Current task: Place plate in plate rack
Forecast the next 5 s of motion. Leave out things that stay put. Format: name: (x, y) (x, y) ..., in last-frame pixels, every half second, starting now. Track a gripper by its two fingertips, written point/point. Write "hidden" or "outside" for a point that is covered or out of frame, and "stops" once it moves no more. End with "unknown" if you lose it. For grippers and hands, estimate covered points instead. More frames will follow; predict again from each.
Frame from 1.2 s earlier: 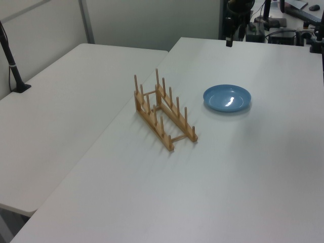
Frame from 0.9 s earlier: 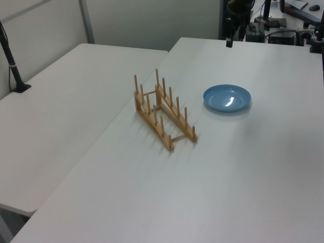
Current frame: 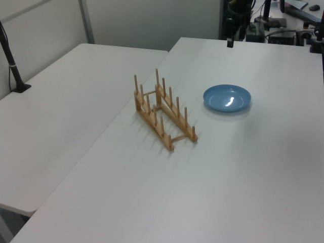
blue plate: (227, 98) (227, 98) (227, 98) (227, 98) (227, 98) (226, 98) (224, 98) (225, 95) (219, 71) (207, 44) (182, 40)
gripper: (241, 40)/(230, 48) (240, 51)/(230, 59) (236, 70)/(228, 78) (233, 81)/(227, 88) (233, 80)/(228, 87) (231, 86)/(228, 90) (230, 87)/(229, 88) (229, 85)/(228, 86) (226, 57)/(226, 58) (207, 23)/(207, 24) (186, 17)/(186, 18)

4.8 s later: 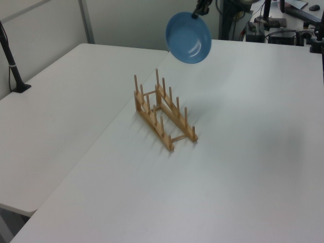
blue plate: (188, 37) (170, 45) (160, 54) (155, 66) (155, 72) (164, 79) stops
gripper: (193, 16)/(193, 17) (177, 20)/(177, 21) (168, 26)/(168, 27) (161, 40)/(161, 41) (159, 46)/(159, 47) (160, 50)/(159, 60) (160, 49)/(152, 71) (161, 51)/(147, 66) (181, 64)/(161, 68) (228, 45)/(214, 53) (242, 39)/(230, 48)

